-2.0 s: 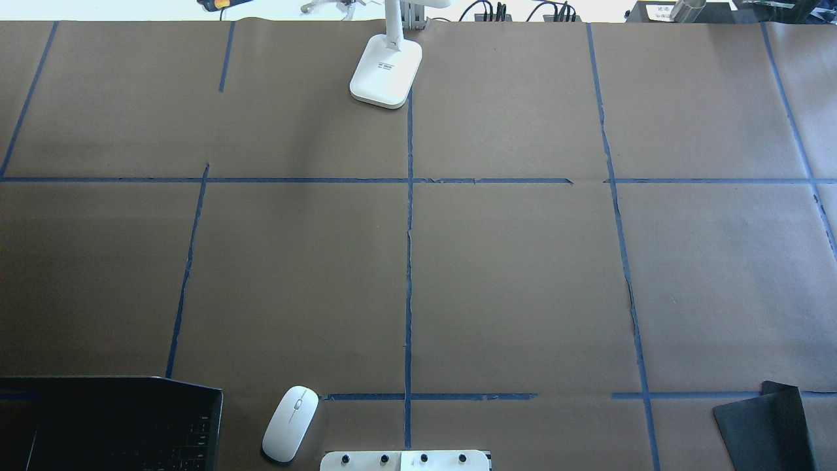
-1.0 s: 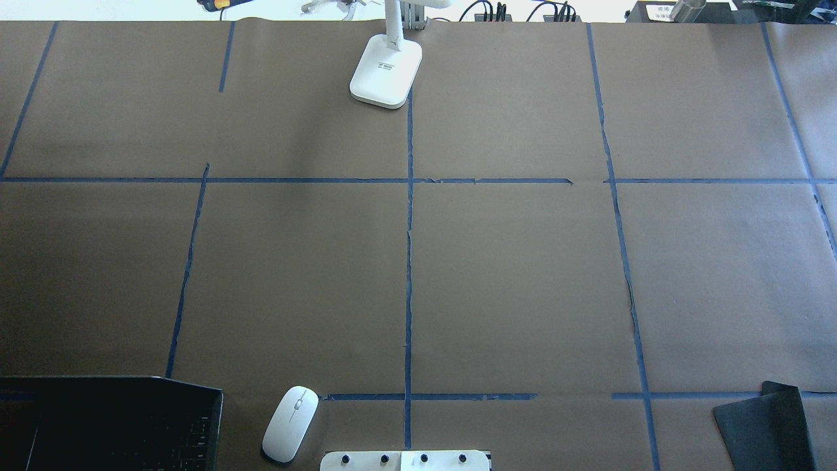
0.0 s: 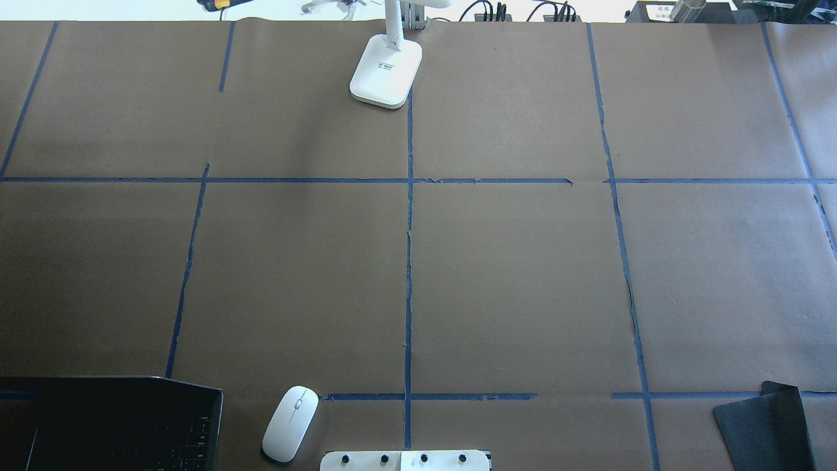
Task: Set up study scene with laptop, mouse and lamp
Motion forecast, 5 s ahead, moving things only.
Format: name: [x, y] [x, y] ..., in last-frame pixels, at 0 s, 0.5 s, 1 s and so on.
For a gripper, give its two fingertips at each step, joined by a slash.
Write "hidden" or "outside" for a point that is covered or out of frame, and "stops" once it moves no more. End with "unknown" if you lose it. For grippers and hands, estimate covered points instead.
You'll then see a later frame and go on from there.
grey laptop: [105, 432] [105, 432] [105, 432] [105, 432] [105, 432] [105, 432] [105, 432] [102, 433] [100, 427] [95, 405] [169, 281]
robot's left gripper: outside outside/[3, 262] outside/[10, 283] [1, 344]/[61, 298] [22, 382]/[78, 324] [30, 391]/[76, 330] [34, 399]/[74, 343] [51, 378]/[60, 366] [33, 360]/[35, 356] [57, 277]/[59, 274] [140, 182]/[141, 179]

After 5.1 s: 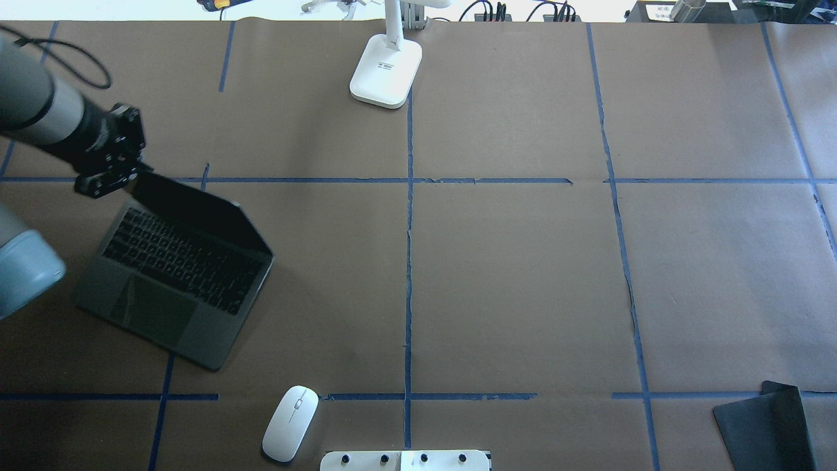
grey laptop: [178, 267] [236, 229] [312, 219] [389, 210] [391, 198] [389, 191] stops
robot's left gripper: [149, 175]/[150, 172] [240, 134]/[241, 131] [353, 133]/[354, 130] [390, 128]/[391, 125] [390, 119]/[390, 117] [385, 114]/[385, 110] [376, 105]/[377, 84] [353, 116]/[357, 84] [330, 131]/[338, 95] [307, 159]/[320, 116] [314, 208]/[332, 166]
robot's right gripper: outside outside outside outside outside outside outside [797, 218]/outside [740, 280]/[787, 285] [762, 349]/[812, 356] [781, 383]/[828, 392]

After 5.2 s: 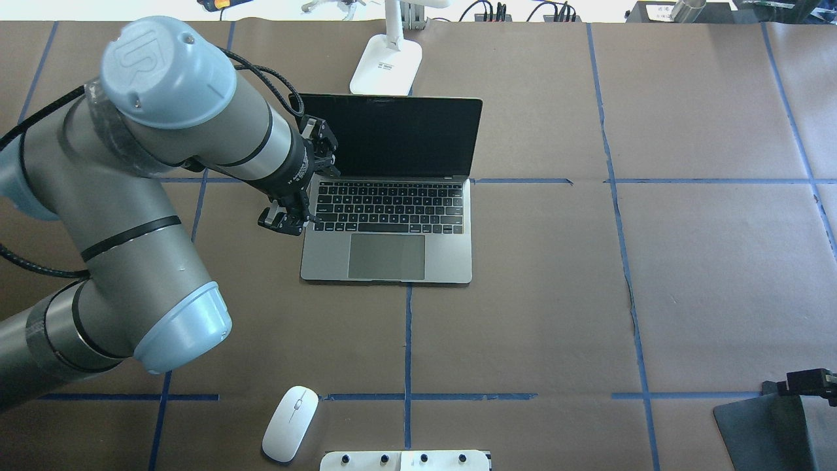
black mouse pad: [766, 434] [766, 434] [766, 434] [718, 407] [666, 373] [603, 316] [538, 254] [541, 231] [546, 227] stops
robot's left gripper: [315, 219]/[334, 176] [309, 224]/[328, 181] [304, 226]/[323, 182] [270, 266]/[307, 213] [245, 338]/[297, 298] [241, 378]/[298, 347] [244, 379]/[301, 356] [242, 381]/[301, 361] [228, 403]/[288, 402] [235, 402]/[289, 419] [267, 394]/[315, 414]
robot's right gripper: [781, 389]/[828, 398] [779, 403]/[825, 412] [786, 412]/[804, 415] [764, 397]/[765, 397] [694, 338]/[695, 338] [613, 266]/[614, 266] [570, 224]/[571, 225] [574, 201]/[574, 202] [573, 193]/[586, 198] [568, 177]/[606, 195] [571, 170]/[611, 189]

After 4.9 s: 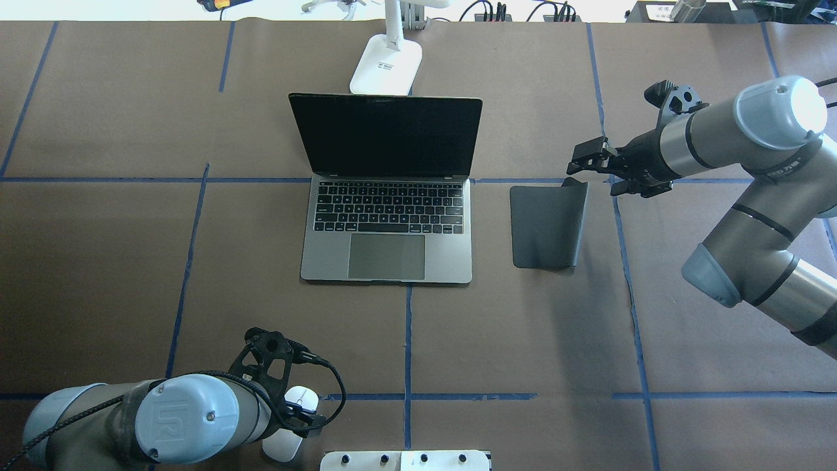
white mouse: [290, 424] [291, 424] [293, 424] [294, 423] [297, 416] [314, 391] [360, 352] [406, 313] [490, 262] [539, 225] [548, 215]
robot's left gripper: [261, 396]/[310, 416] [269, 397]/[316, 418] [271, 411]/[318, 433] [274, 416]/[316, 436] [280, 413]/[311, 427] [290, 385]/[324, 398] [333, 344]/[369, 352] [390, 309]/[425, 315] [477, 262]/[511, 262] [520, 226]/[552, 224] [527, 219]/[558, 217]
robot's right gripper: [571, 170]/[611, 190] [571, 169]/[611, 188] [571, 169]/[611, 188] [572, 170]/[612, 189] [573, 170]/[613, 189] [591, 164]/[631, 183] [651, 154]/[692, 168] [675, 156]/[716, 169] [679, 159]/[720, 173] stops

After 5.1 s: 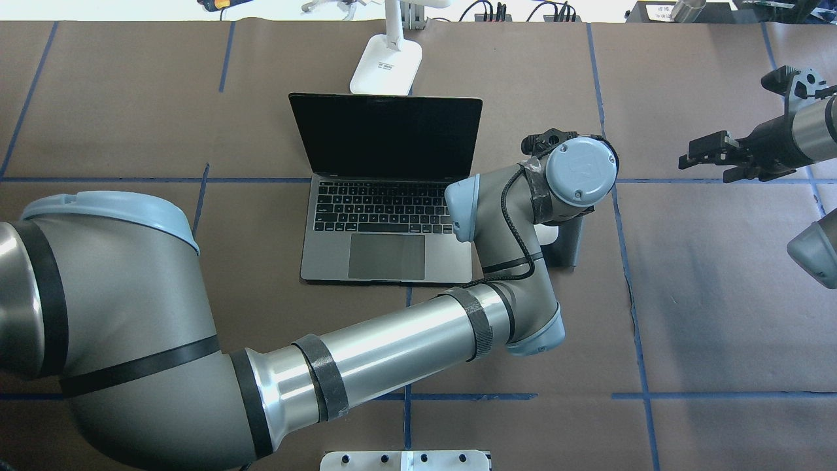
robot's left gripper: [527, 218]/[558, 216] [530, 213]/[563, 211] [534, 210]/[583, 207] [553, 202]/[605, 197] [543, 204]/[598, 197] [469, 209]/[524, 203] [376, 204]/[426, 202] [278, 184]/[326, 187] [127, 149]/[174, 162] outside outside
robot's right gripper: [681, 164]/[723, 176] [681, 168]/[722, 180] [680, 168]/[721, 181] [678, 166]/[719, 178] [689, 157]/[731, 170] [710, 144]/[751, 158] [751, 130]/[792, 145] [814, 135]/outside outside outside outside

